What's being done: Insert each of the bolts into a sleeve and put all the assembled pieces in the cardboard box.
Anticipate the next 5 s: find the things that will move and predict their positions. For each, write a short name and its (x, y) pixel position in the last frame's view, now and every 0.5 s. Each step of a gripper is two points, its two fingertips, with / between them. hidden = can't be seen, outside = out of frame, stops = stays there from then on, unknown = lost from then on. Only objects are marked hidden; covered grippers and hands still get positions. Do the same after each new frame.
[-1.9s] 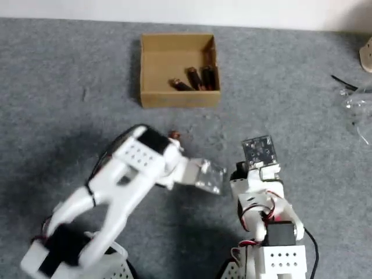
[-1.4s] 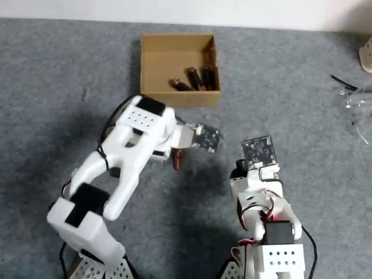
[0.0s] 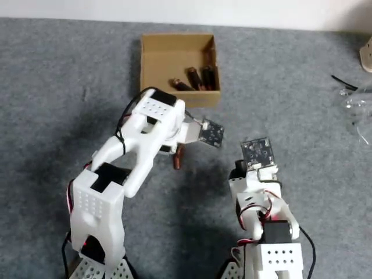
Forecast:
copper bolt: hidden hidden hidden hidden hidden (111, 129) (116, 131) (122, 127) (130, 123) (153, 128) (148, 121)
black sleeve: (241, 167) (241, 168) (240, 169) (240, 169) (240, 169) (241, 166) (232, 158) (205, 157) (189, 159) (184, 154) (183, 149)
left gripper: (164, 149)/(167, 142) (150, 145)/(155, 139) (135, 141)/(142, 137) (126, 137)/(133, 135) (116, 133)/(124, 132) (108, 131)/(117, 131) (115, 134)/(124, 133) (120, 128)/(130, 127) (129, 122)/(139, 119) (151, 127)/(160, 125) (141, 120)/(151, 117)
right gripper: (234, 170)/(247, 167) (234, 171)/(246, 168) (233, 171)/(246, 169) (233, 171)/(246, 169) (233, 171)/(246, 169) (234, 169)/(247, 166) (225, 159)/(238, 156) (198, 159)/(211, 153) (181, 160)/(194, 153) (175, 155)/(189, 147) (174, 149)/(188, 142)

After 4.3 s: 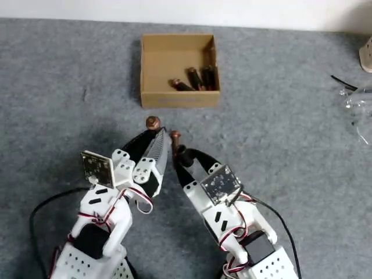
copper bolt: (156, 130) (150, 124) (148, 120) (160, 127) (168, 135) (171, 141) (173, 145) (178, 151) (183, 156) (183, 155) (190, 151)
black sleeve: (184, 156) (183, 151) (183, 150) (183, 151) (183, 152) (183, 153) (183, 153) (183, 154) (183, 154) (183, 154) (190, 151)
left gripper: (155, 130)/(164, 128) (145, 123)/(155, 120) (141, 118)/(151, 115) (152, 124)/(162, 121) (161, 132)/(171, 130) (164, 138)/(174, 136) (167, 142)/(177, 141) (156, 138)/(177, 137) (139, 132)/(169, 129) (103, 124)/(128, 109) (93, 119)/(115, 110)
right gripper: (176, 157)/(189, 149) (175, 152)/(188, 144) (174, 151)/(188, 144) (174, 152)/(188, 145) (174, 153)/(187, 146) (174, 154)/(187, 146) (174, 155)/(187, 146) (174, 155)/(187, 146) (174, 155)/(187, 145) (174, 154)/(187, 145) (182, 150)/(194, 142)

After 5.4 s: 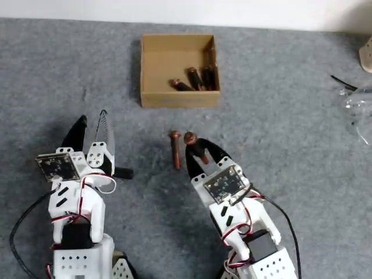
copper bolt: (196, 148) (201, 146) (196, 121) hidden hidden hidden hidden hidden hidden hidden hidden
black sleeve: (196, 148) (201, 146) (196, 121) hidden hidden hidden hidden hidden hidden hidden hidden
right gripper: (188, 148)/(200, 139) (192, 145)/(205, 137) (189, 122)/(202, 114) (187, 108)/(200, 101) (187, 100)/(198, 94) (186, 92)/(197, 88) (184, 88)/(197, 84) (181, 87)/(199, 84) (195, 84)/(213, 80) (207, 81)/(225, 78) (199, 91)/(218, 86)

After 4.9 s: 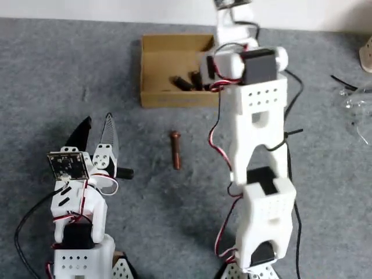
left gripper: (90, 117)/(110, 113) (90, 117)/(110, 113) (90, 117)/(110, 113) (67, 127)/(86, 121) (11, 151)/(28, 140) (0, 156)/(16, 144) (0, 156)/(16, 144) (0, 156)/(16, 144) (11, 152)/(28, 139) (67, 130)/(88, 124) (102, 127)/(124, 124)
right gripper: (212, 81)/(231, 78) (164, 124)/(180, 115) (150, 149)/(164, 138) (142, 163)/(155, 151) (119, 184)/(130, 168) (114, 188)/(123, 171) (118, 180)/(126, 165) (119, 178)/(125, 168) (137, 154)/(144, 145) (183, 155)/(194, 148) (202, 164)/(213, 158)

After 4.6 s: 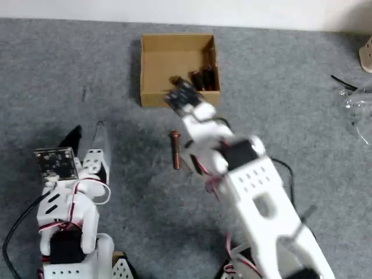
copper bolt: (176, 150) (176, 150) (176, 150) (176, 150) (176, 150) (176, 150) (171, 151) (160, 149) (148, 145) (136, 141) (131, 135)
black sleeve: hidden hidden (225, 173) (226, 171) (228, 169) (228, 169) (228, 169) (228, 169) (228, 169) (228, 169) (218, 168)
left gripper: (80, 126)/(102, 121) (108, 127)/(129, 125) (137, 129)/(157, 128) (149, 137)/(170, 136) (158, 146)/(178, 145) (162, 149)/(182, 149) (163, 148)/(175, 150) (157, 146)/(165, 148) (146, 143)/(154, 144) (136, 140)/(144, 140) (130, 133)/(138, 132)
right gripper: (193, 158)/(203, 151) (205, 165)/(216, 159) (216, 173)/(228, 167) (220, 172)/(232, 168) (221, 170)/(234, 166) (222, 169)/(234, 165) (222, 169)/(234, 165) (222, 169)/(234, 165) (222, 169)/(234, 165) (222, 169)/(234, 165) (211, 168)/(223, 163)

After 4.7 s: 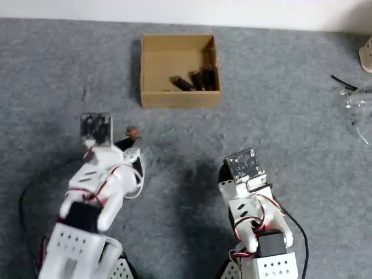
copper bolt: (131, 139) (131, 133) (131, 126) (148, 130) (164, 138) (171, 144) (176, 149) (177, 151) (185, 162) (189, 162) (192, 160)
black sleeve: (228, 169) (211, 168) (194, 167) (184, 163) (182, 162) (182, 163) (183, 163) (183, 163) (185, 163) (189, 161) (191, 160)
left gripper: (131, 139)/(139, 139) (128, 130)/(137, 128) (126, 121)/(135, 117) (140, 124)/(151, 119) (157, 132)/(167, 128) (164, 138)/(174, 134) (169, 144)/(179, 140) (169, 143)/(181, 141) (170, 143)/(190, 144) (145, 129)/(164, 124) (127, 124)/(145, 115)
right gripper: (222, 169)/(234, 165) (204, 168)/(216, 162) (185, 167)/(198, 159) (175, 163)/(188, 154) (173, 162)/(188, 153) (173, 162)/(189, 153) (174, 162)/(189, 153) (174, 162)/(190, 153) (176, 162)/(190, 153) (179, 159)/(193, 151) (181, 157)/(195, 149)

